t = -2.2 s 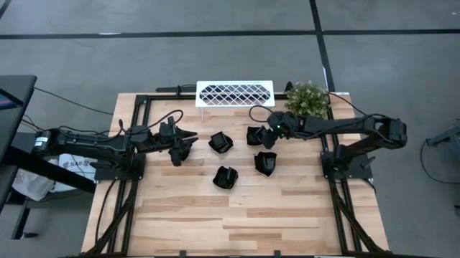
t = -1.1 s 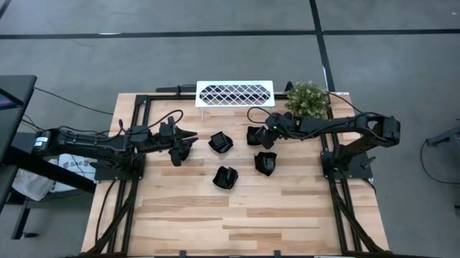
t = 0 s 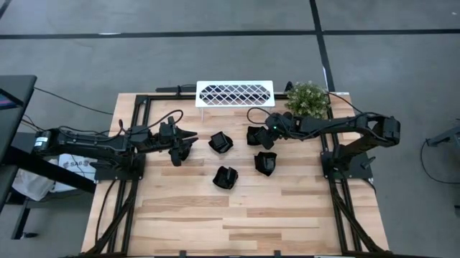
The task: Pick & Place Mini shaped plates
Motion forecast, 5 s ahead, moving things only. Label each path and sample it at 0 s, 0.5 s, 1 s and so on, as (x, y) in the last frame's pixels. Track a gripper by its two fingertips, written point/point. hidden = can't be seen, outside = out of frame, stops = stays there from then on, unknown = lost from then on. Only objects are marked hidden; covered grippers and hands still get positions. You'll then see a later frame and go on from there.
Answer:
mini black square plate: (259, 134) (259, 134) (259, 134) (259, 134) (259, 134) (259, 134) (260, 134) (259, 133) (258, 130) (256, 127) (255, 113)
robot's right gripper: (266, 130)/(268, 128) (267, 129)/(267, 129) (265, 129)/(267, 127) (266, 129)/(268, 126) (264, 131)/(267, 128) (266, 132)/(268, 129) (267, 131)/(267, 130) (266, 129)/(266, 129) (264, 125)/(264, 125) (260, 123)/(260, 123) (261, 111)/(261, 111)

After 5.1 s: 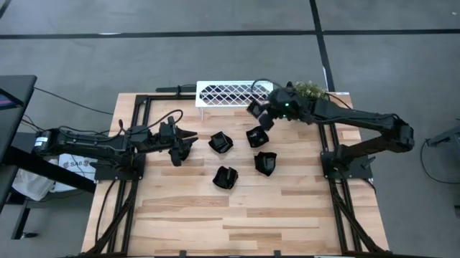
mini black square plate: (255, 109) (261, 87) (261, 88) (261, 89) (262, 91) (264, 93) stops
robot's right gripper: (262, 104)/(262, 104) (268, 87)/(269, 87) (269, 88)/(269, 88) (267, 91)/(267, 91) (269, 92)/(269, 92) (269, 92)/(269, 92) (268, 93)/(270, 93) (273, 92)/(276, 91) (266, 152)/(267, 149) (257, 155)/(258, 152) (254, 155)/(254, 153)

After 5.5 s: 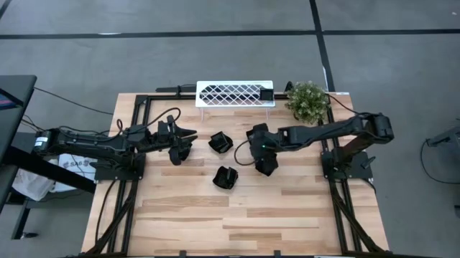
robot's right gripper: (254, 149)/(253, 147) (257, 151)/(256, 148) (257, 155)/(256, 151) (256, 158)/(255, 153) stops

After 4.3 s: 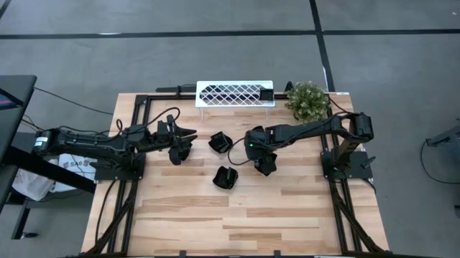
mini black square plate: (267, 164) (267, 164) (267, 164) (267, 164) (267, 164) (267, 164) (267, 163) (264, 161) (261, 159) (261, 158) (260, 151)
robot's right gripper: (257, 161)/(254, 153) (257, 159)/(255, 154) (256, 158)/(256, 155) (257, 158)/(256, 156) (257, 158)/(256, 156) (257, 158)/(256, 156) (257, 158)/(256, 156) (256, 156)/(256, 155) (255, 154)/(255, 154) (256, 153)/(255, 152) (256, 149)/(256, 149)

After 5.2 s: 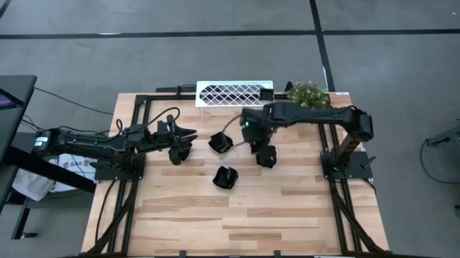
mini black square plate: (259, 146) (257, 101) (266, 87) (266, 90) (267, 93) stops
robot's left gripper: (196, 131)/(197, 136) (196, 131)/(197, 136) (196, 131)/(197, 136) (196, 131)/(197, 136) (196, 131)/(197, 136) (196, 131)/(197, 136) (196, 131)/(197, 136) (196, 131)/(197, 135) (196, 131)/(197, 135) (198, 138)/(198, 143) (207, 152)/(207, 157)
robot's right gripper: (255, 140)/(255, 140) (259, 95)/(260, 94) (270, 82)/(270, 82) (268, 89)/(269, 88) (271, 88)/(272, 88) (272, 89)/(272, 89) (272, 90)/(272, 90) (271, 90)/(273, 90) (273, 83)/(276, 82) (272, 99)/(275, 96) (261, 142)/(262, 138)

